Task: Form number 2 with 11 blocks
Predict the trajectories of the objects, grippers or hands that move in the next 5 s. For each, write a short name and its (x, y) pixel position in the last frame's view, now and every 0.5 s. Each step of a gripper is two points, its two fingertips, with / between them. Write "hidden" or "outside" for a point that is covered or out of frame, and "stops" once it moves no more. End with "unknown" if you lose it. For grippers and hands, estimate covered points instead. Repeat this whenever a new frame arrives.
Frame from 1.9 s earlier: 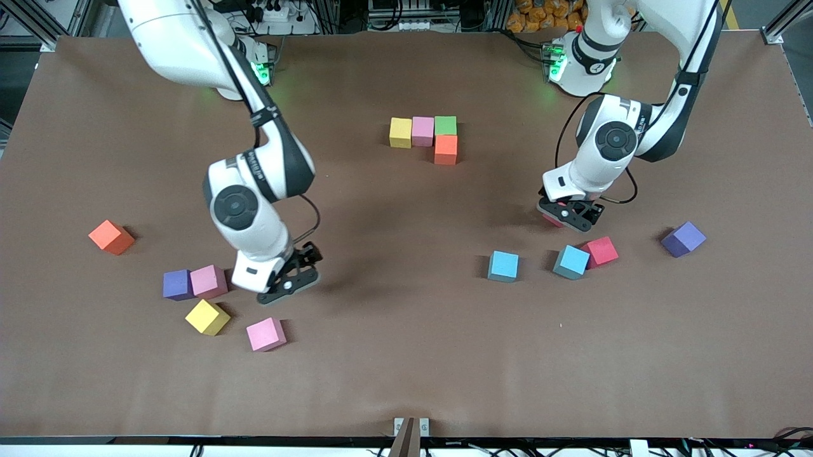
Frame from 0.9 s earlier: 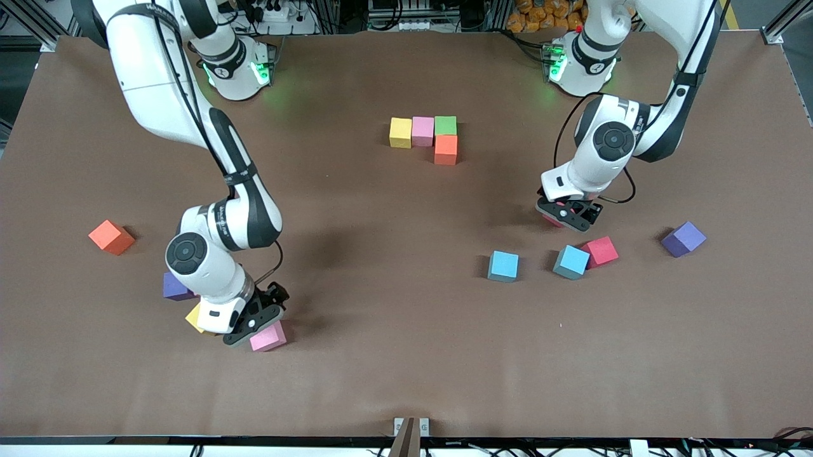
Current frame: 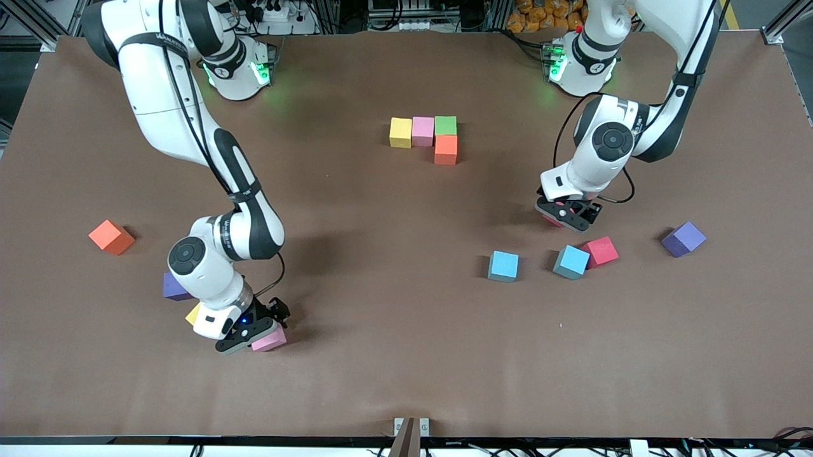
pink block: (266, 334) (270, 335) (300, 325) (348, 292) (399, 245) (434, 205) (445, 183) (445, 176) (445, 171) stops
red block: (556, 213) (556, 213) (556, 213) (556, 213) (556, 213) (556, 221) (559, 229) (567, 228) (577, 223) (586, 217) (595, 210)
robot's left gripper: (546, 203)/(576, 220) (546, 203)/(576, 220) (545, 202)/(575, 218) (546, 203)/(570, 217) (548, 206)/(566, 217) (551, 215)/(570, 226) (551, 224)/(571, 234) (561, 221)/(583, 231) (570, 218)/(593, 228) (578, 210)/(601, 219) (589, 202)/(613, 211)
robot's right gripper: (249, 344)/(283, 327) (258, 344)/(281, 333) (287, 332)/(309, 324) (335, 300)/(357, 296) (387, 253)/(409, 251) (425, 205)/(447, 203) (436, 184)/(457, 184) (436, 176)/(457, 176) (435, 173)/(455, 173) stops

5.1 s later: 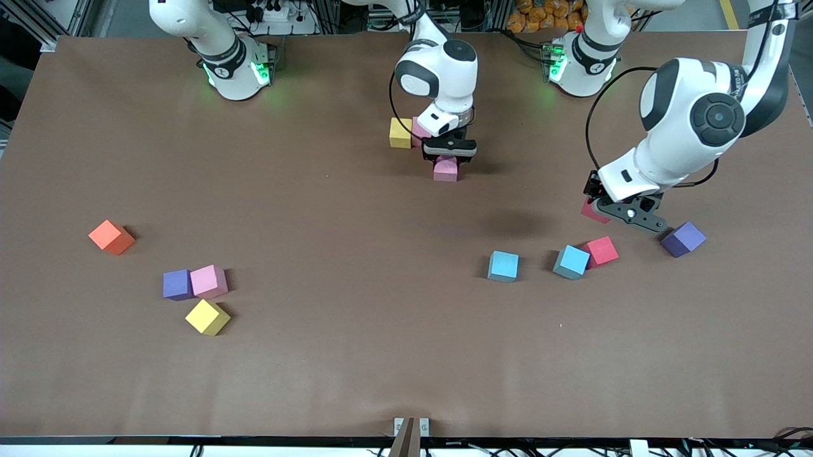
red block: (597, 209) (602, 208) (603, 207) (588, 205) (572, 203) (547, 198) (520, 190) (494, 196) (472, 199) (457, 196) (441, 191)
robot's left gripper: (591, 202)/(616, 211) (596, 201)/(621, 210) (598, 199)/(623, 209) (582, 196)/(606, 207) (563, 192)/(587, 205) (540, 189)/(561, 204) (512, 181)/(529, 199) (485, 186)/(495, 207) (461, 187)/(466, 208) (450, 184)/(454, 205) (434, 177)/(438, 197)
robot's right gripper: (436, 168)/(456, 170) (430, 170)/(461, 173) (413, 189)/(448, 192) (354, 230)/(392, 225) (276, 274)/(312, 254) (213, 307)/(247, 281) (212, 313)/(239, 286) (196, 323)/(223, 296) (193, 324)/(219, 297) (198, 328)/(224, 301) (202, 333)/(227, 305)

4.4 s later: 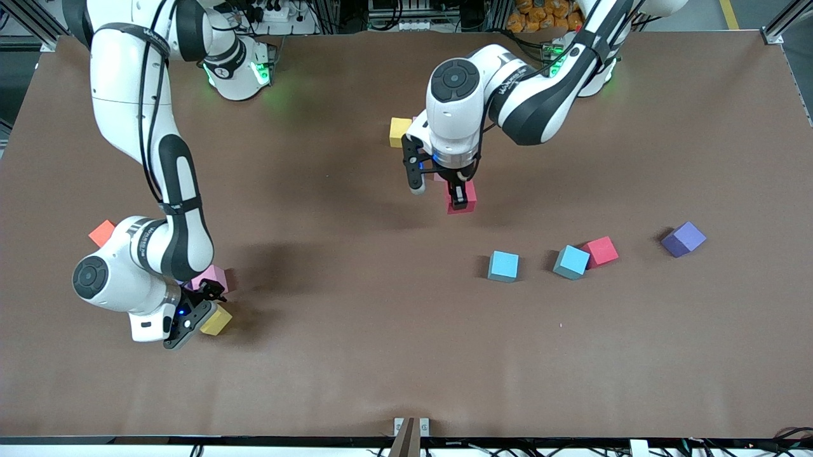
red block: (461, 197) (445, 192) (428, 187) (412, 180) (410, 175) (411, 172) (412, 171) (414, 171) (417, 169) stops
yellow block: (211, 317) (213, 319) (215, 321) (218, 322) (235, 317) (257, 306) (275, 289) (282, 276) (289, 268) (298, 257) (304, 244)
robot's left gripper: (451, 185)/(456, 206) (441, 180)/(445, 201) (414, 170)/(418, 190) (404, 168)/(407, 188) (400, 162)/(402, 181) (404, 163)/(406, 182) (407, 162)/(408, 181) (408, 160)/(408, 179) (410, 160)/(411, 178) stops
robot's right gripper: (196, 327)/(222, 301) (203, 333)/(228, 305) (202, 336)/(225, 307) (210, 334)/(225, 314) (223, 329)/(236, 311) (252, 316)/(263, 296) (272, 299)/(281, 278) (276, 288)/(285, 266) (281, 280)/(290, 258) (294, 266)/(303, 245) (297, 253)/(307, 232)

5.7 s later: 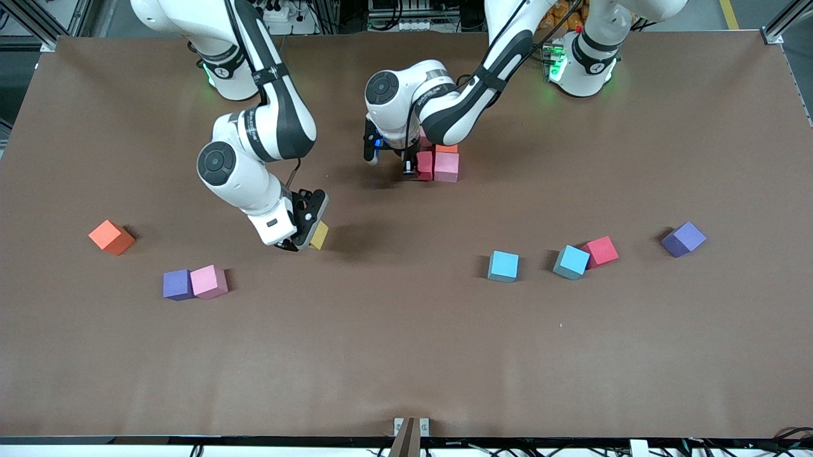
yellow block: (314, 235) (310, 236) (310, 236) (310, 236) (310, 236) (310, 236) (312, 234) (335, 220) (356, 204) (373, 188) (388, 175)
robot's left gripper: (416, 155)/(416, 173) (417, 156)/(417, 174) (416, 157)/(416, 175) (416, 157)/(416, 175) (416, 155)/(417, 177) (413, 149)/(416, 178) (421, 129)/(426, 159) (443, 121)/(454, 152) (502, 155)/(529, 185) (545, 160)/(581, 189) (551, 163)/(600, 178)
robot's right gripper: (308, 242)/(317, 222) (305, 244)/(315, 224) (305, 244)/(314, 224) (305, 244)/(314, 224) (305, 244)/(314, 224) (305, 244)/(314, 224) (304, 241)/(314, 221) (333, 226)/(339, 206) (355, 209)/(360, 190) (377, 190)/(381, 172) (389, 182)/(393, 165)

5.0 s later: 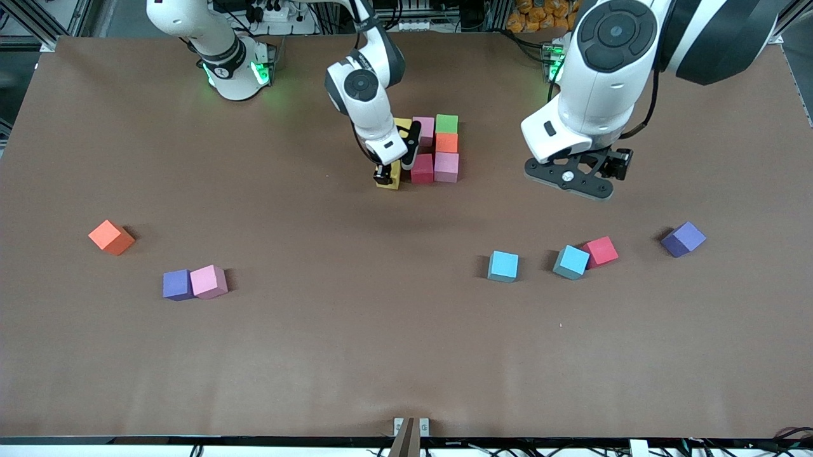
yellow block: (387, 175) (393, 173) (399, 170) stops
robot's left gripper: (551, 163)/(600, 178) (565, 168)/(616, 179) (575, 172)/(627, 181) (578, 168)/(630, 178) (584, 170)/(637, 179) (588, 172)/(641, 180) (600, 175)/(653, 182) (608, 182)/(659, 187) (597, 202)/(645, 208) (570, 216)/(615, 223) (527, 229)/(568, 236)
robot's right gripper: (389, 182)/(393, 165) (395, 178)/(400, 162) (401, 176)/(406, 160) (403, 176)/(409, 159) (403, 177)/(410, 156) (402, 180)/(412, 153) (401, 179)/(410, 150) (368, 201)/(378, 170) (302, 243)/(317, 211) (239, 265)/(260, 234) (197, 284)/(226, 259)

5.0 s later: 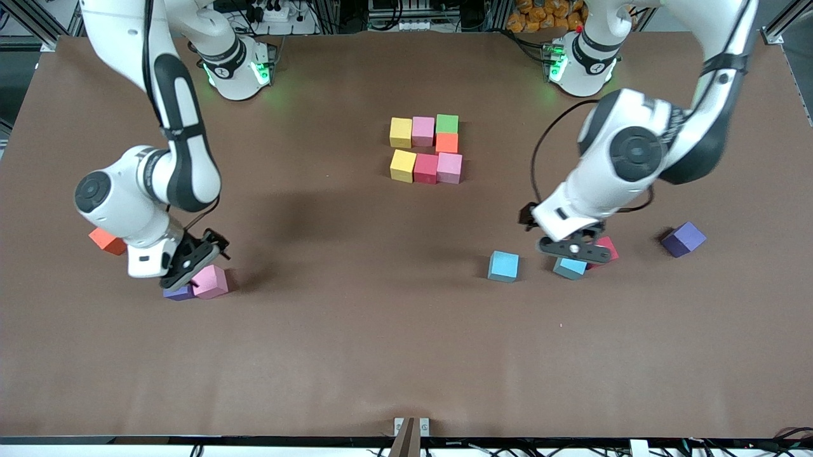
pink block: (208, 282) (208, 282) (214, 281) (220, 281) (228, 280) (249, 276) (270, 272) (302, 260) (347, 238) (385, 216) (399, 198)
light blue block: (503, 265) (503, 265) hidden hidden hidden hidden hidden hidden hidden (520, 279) (521, 279)
robot's left gripper: (528, 228)/(569, 236) (487, 236)/(525, 242) (487, 245)/(523, 252) (487, 249)/(522, 257) (486, 257)/(520, 264) (486, 260)/(520, 267) (491, 264)/(525, 271) (495, 267)/(520, 272) (503, 276)/(527, 281) (512, 274)/(535, 279) (514, 274)/(538, 278)
robot's right gripper: (197, 284)/(226, 258) (191, 289)/(222, 271) (197, 290)/(228, 275) (209, 285)/(239, 273) (216, 285)/(243, 274) (225, 285)/(243, 278) (254, 281)/(272, 274) (294, 266)/(312, 261) (343, 239)/(361, 236) (376, 216)/(395, 215) (391, 197)/(409, 196)

